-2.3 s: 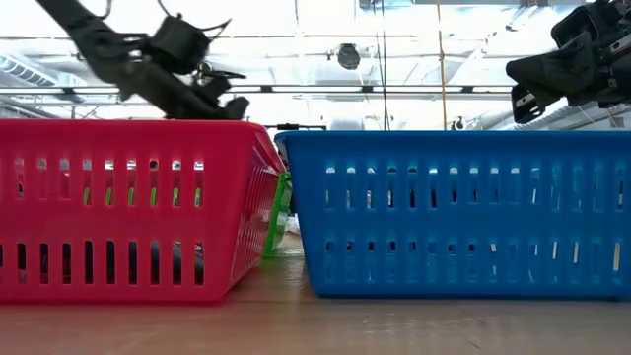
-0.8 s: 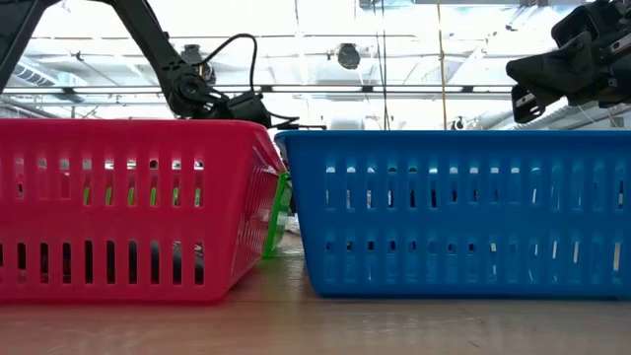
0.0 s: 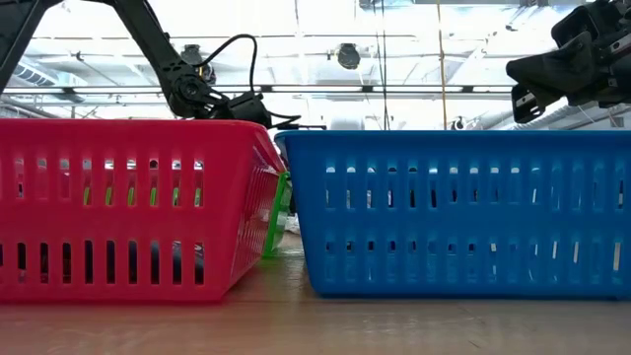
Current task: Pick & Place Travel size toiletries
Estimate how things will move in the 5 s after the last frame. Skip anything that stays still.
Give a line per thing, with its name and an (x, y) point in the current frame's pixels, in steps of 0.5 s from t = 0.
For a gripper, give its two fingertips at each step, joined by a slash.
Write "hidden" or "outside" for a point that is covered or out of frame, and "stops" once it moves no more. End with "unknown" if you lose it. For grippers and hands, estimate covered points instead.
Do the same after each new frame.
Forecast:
dark grey bottle: hidden hidden hidden hidden hidden hidden (288, 110) (261, 99) (226, 85) (192, 71) (175, 137)
robot's left gripper: (247, 226)/(262, 231) (249, 228)/(258, 230) (239, 230)/(247, 233) (250, 194)/(258, 196) (257, 177)/(265, 179) (264, 175)/(270, 176) (274, 137)/(277, 134) (250, 102)/(244, 95) (212, 100)/(195, 89) (182, 105)/(151, 88) (186, 169)/(159, 157)

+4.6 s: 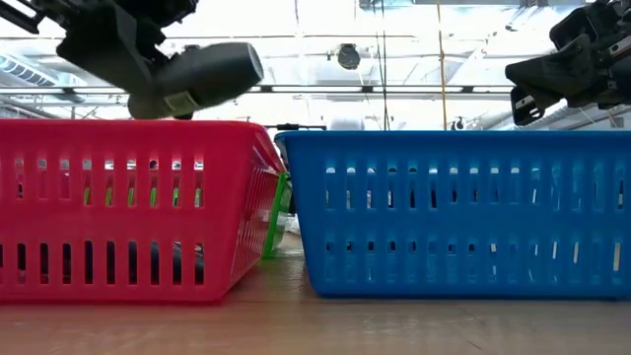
dark grey bottle: (195, 82) (170, 151) (168, 158) (165, 161) (167, 165) (175, 168) hidden hidden hidden hidden hidden
robot's left gripper: (184, 116)/(156, 101) (183, 180)/(158, 169) (185, 182)/(154, 168) (192, 148)/(162, 127) (200, 90)/(178, 67) (137, 78)/(78, 41) (199, 184)/(175, 168) (220, 128)/(202, 109) (250, 112)/(241, 102) (245, 153)/(253, 152) (250, 205)/(253, 208)

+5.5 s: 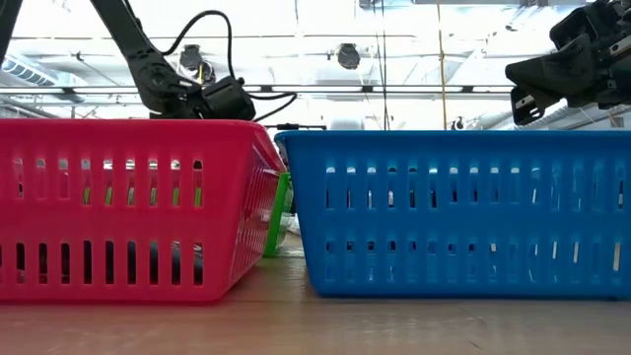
slim white toothpaste tube: hidden hidden hidden hidden (290, 29) (304, 46) (321, 67) (334, 85) (337, 82) (340, 71) (340, 71)
robot's left gripper: (251, 226)/(252, 231) (254, 229)/(254, 229) (260, 188)/(260, 188) (262, 103)/(262, 103) (286, 56)/(286, 56) (300, 84)/(300, 84) (312, 93)/(312, 93) (331, 115)/(331, 115) (335, 108)/(335, 108) (338, 99)/(338, 99) (339, 98)/(339, 97)
robot's right gripper: (507, 79)/(507, 79) (507, 79)/(507, 79) (507, 79)/(507, 79) (507, 78)/(507, 78) (511, 22)/(511, 22) (484, 58)/(484, 58) (442, 72)/(437, 84) (356, 57)/(354, 69) (340, 62)/(341, 71) (340, 62)/(341, 69) (341, 62)/(341, 62)

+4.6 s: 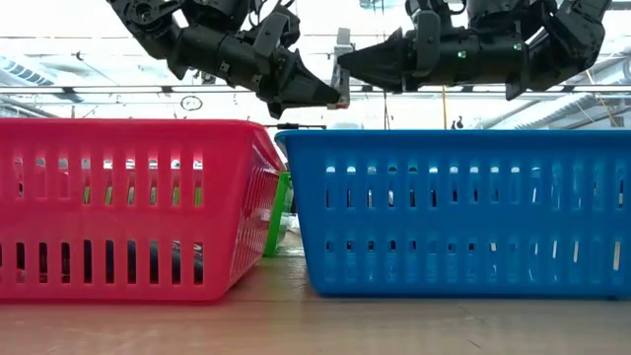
slim white toothpaste tube: (341, 69) (339, 71) (354, 56) (395, 25) (454, 61) (459, 95) (445, 186) (434, 259) stops
robot's left gripper: (339, 97)/(339, 97) (338, 99)/(339, 98) (312, 76)/(313, 58) (268, 81)/(278, 72) (254, 100)/(267, 95) (252, 103)/(265, 97) (256, 124)/(270, 121) (262, 136)/(277, 134) (264, 172)/(279, 174) (267, 198)/(281, 200) (271, 211)/(285, 213)
robot's right gripper: (340, 62)/(341, 67) (341, 62)/(341, 62) (347, 59)/(347, 59) outside (443, 64)/(443, 64) (475, 51)/(455, 70) (458, 15)/(424, 45) (360, 58)/(349, 71) (355, 76)/(353, 80) (371, 86)/(371, 89) (371, 81)/(371, 85)

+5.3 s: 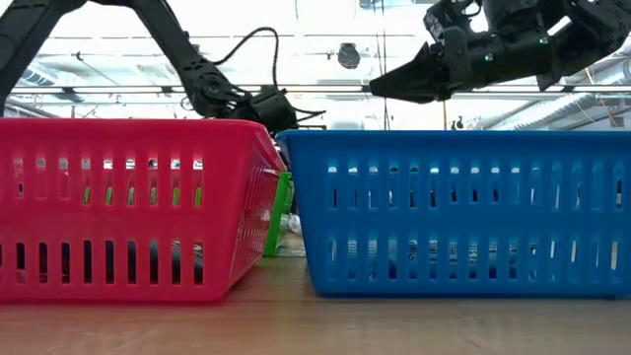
white and purple tube: hidden hidden hidden hidden hidden (266, 51) (292, 51) (318, 51) (334, 53) stops
robot's left gripper: (274, 221)/(289, 226) (275, 228)/(280, 230) (273, 198)/(274, 199) (281, 134)/(281, 134) (247, 61)/(246, 61) (274, 59)/(274, 59) (323, 74)/(323, 74) (336, 53)/(335, 52) (338, 57)/(337, 56) (345, 69)/(340, 56) (318, 84)/(315, 54)
robot's right gripper: (371, 81)/(371, 86) (371, 85)/(371, 89) (373, 92)/(373, 95) (373, 93)/(373, 97) (371, 78)/(369, 85) (352, 61)/(351, 75) (335, 40)/(329, 62) (335, 41)/(330, 61) (333, 48)/(332, 53) (333, 50)/(332, 51) (333, 54)/(333, 54)

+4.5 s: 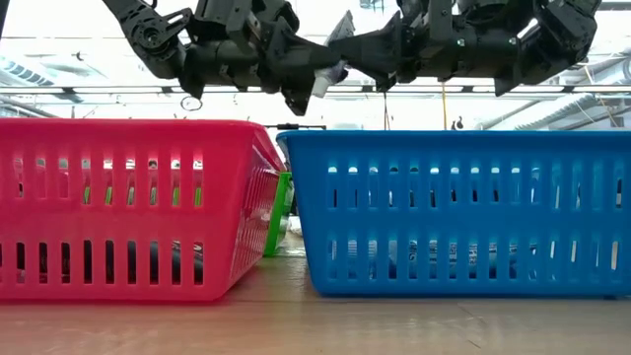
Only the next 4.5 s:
white and purple tube: (333, 54) (335, 57) (377, 23) (430, 17) (446, 91) (425, 151) (470, 240) (483, 259) stops
robot's left gripper: (346, 70)/(340, 55) (314, 84)/(310, 54) (267, 103)/(269, 82) (259, 108)/(263, 88) (259, 115)/(262, 94) (260, 111)/(262, 89) (256, 130)/(260, 109) (261, 184)/(282, 170) (268, 204)/(296, 193) (272, 221)/(302, 220)
robot's right gripper: (332, 50)/(332, 50) (334, 53)/(334, 54) outside outside (436, 103)/(433, 105) (443, 102)/(419, 120) (426, 32)/(397, 58) (377, 2)/(364, 15) (374, 12)/(361, 23) (371, 16)/(360, 25)

